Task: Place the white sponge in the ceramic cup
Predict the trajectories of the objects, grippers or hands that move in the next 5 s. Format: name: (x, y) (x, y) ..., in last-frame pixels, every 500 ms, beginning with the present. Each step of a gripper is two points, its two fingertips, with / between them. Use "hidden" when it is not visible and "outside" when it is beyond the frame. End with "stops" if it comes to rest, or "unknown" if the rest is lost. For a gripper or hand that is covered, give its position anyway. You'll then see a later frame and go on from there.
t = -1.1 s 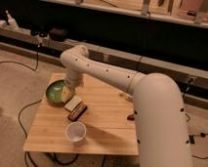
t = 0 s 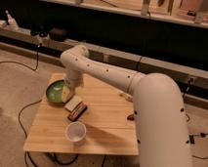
robot's right gripper: (82, 90)/(67, 103) (82, 90)/(67, 103) (82, 90)/(67, 103) (82, 90)/(67, 103) (83, 90)/(69, 104) (84, 95)/(70, 109) (84, 97)/(70, 110) (81, 97)/(68, 110) (80, 98)/(67, 111) (78, 101)/(68, 111) (78, 101)/(68, 110)

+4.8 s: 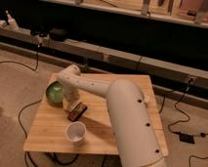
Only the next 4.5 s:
white sponge: (74, 104) (70, 101) (66, 98) (69, 106) (72, 113) (75, 121) (78, 126) (80, 128) stops
robot's right gripper: (78, 102)/(68, 111) (74, 97)/(65, 107) (69, 94)/(61, 107) (71, 99)/(62, 113) (73, 106)/(65, 123) (77, 114)/(69, 132) (81, 115)/(70, 139) (82, 116)/(71, 141) stops

